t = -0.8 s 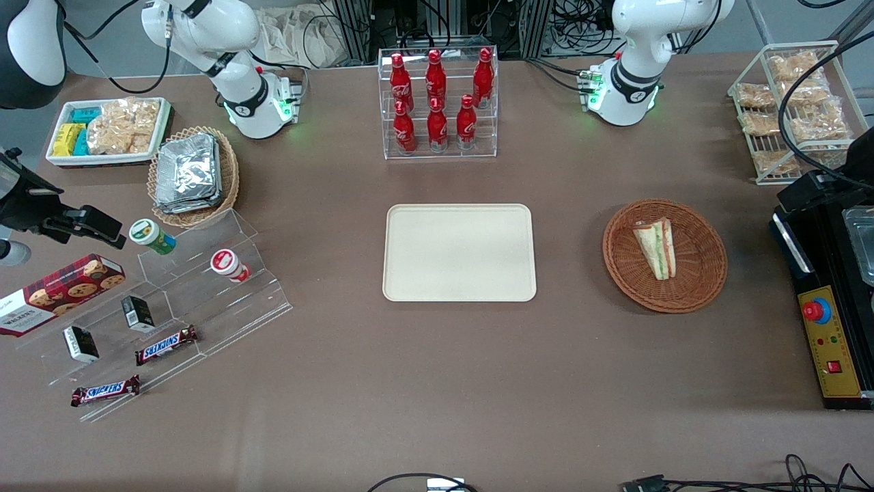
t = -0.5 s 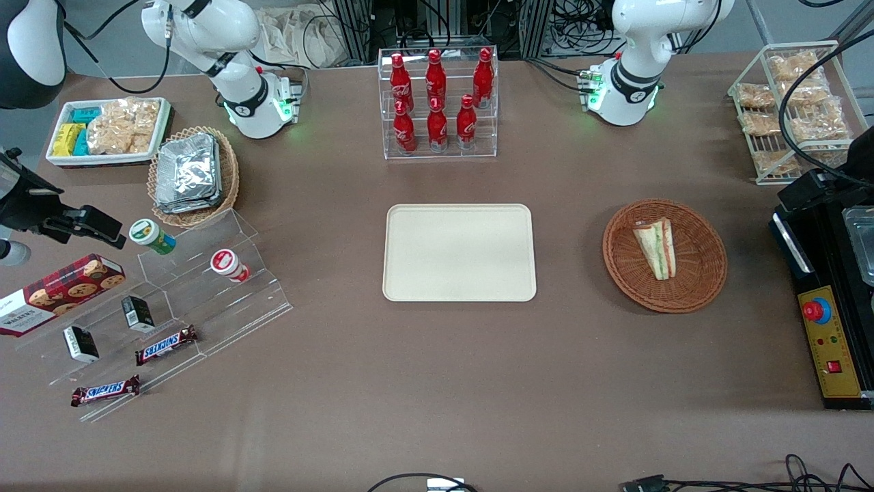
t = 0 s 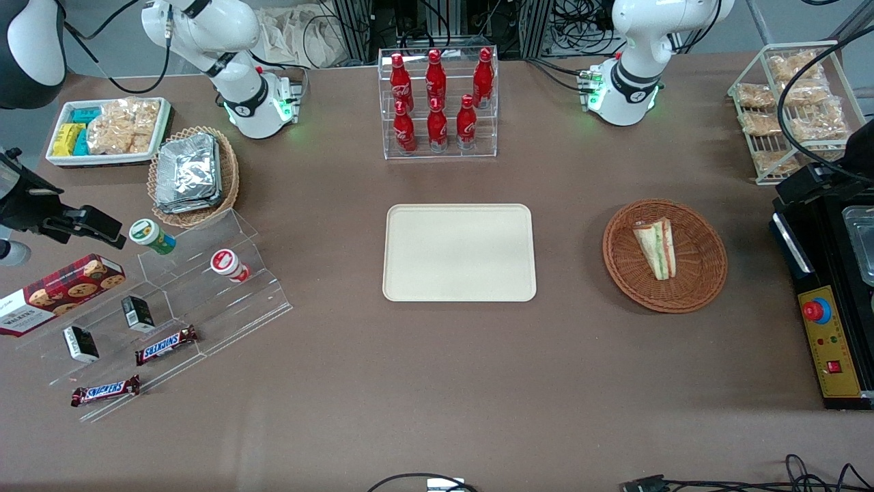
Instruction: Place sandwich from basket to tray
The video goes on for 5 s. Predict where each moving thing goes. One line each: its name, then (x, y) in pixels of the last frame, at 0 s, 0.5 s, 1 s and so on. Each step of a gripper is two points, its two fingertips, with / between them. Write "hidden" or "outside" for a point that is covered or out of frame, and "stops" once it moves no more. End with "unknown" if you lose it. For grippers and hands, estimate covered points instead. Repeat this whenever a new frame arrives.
wrapped triangular sandwich: (658, 247) (658, 247) (658, 247) (658, 247) (658, 247) (658, 247) (659, 248) (663, 245) (694, 226) (724, 202) (640, 208)
gripper: (779, 207)/(837, 194) (765, 219)/(821, 207) (715, 234)/(761, 222) (670, 234)/(706, 223) (654, 241)/(687, 231) (647, 243)/(679, 233) (650, 241)/(668, 236) (656, 240)/(662, 238) (686, 215)/(693, 213) (740, 183)/(749, 181) (631, 191)/(639, 189)

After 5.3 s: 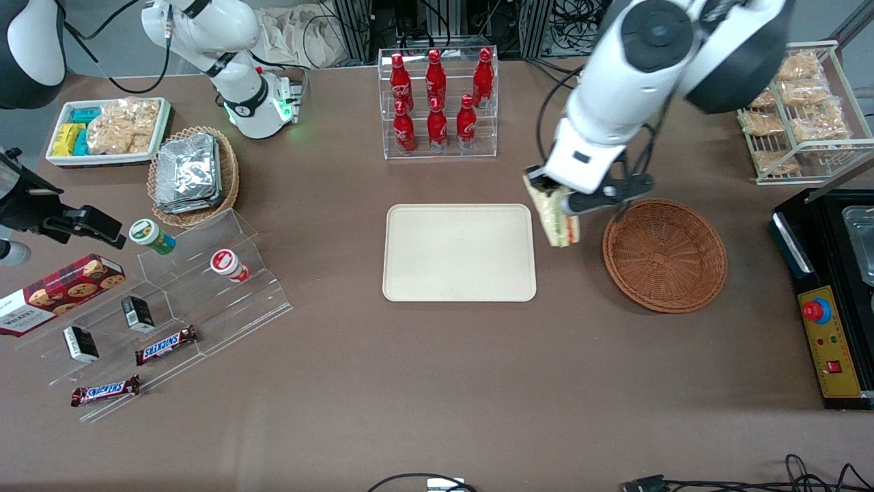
wrapped triangular sandwich: (554, 210) (524, 232) (515, 243) (516, 247) stops
gripper: (546, 193)/(553, 191) (512, 213)/(519, 212) (512, 230)/(518, 229) (512, 232)/(518, 232) (515, 241)/(521, 240) (503, 241)/(533, 239) (499, 242)/(535, 240) (520, 243)/(561, 235) (602, 231)/(655, 221) (695, 237)/(751, 228) (732, 216)/(788, 207)

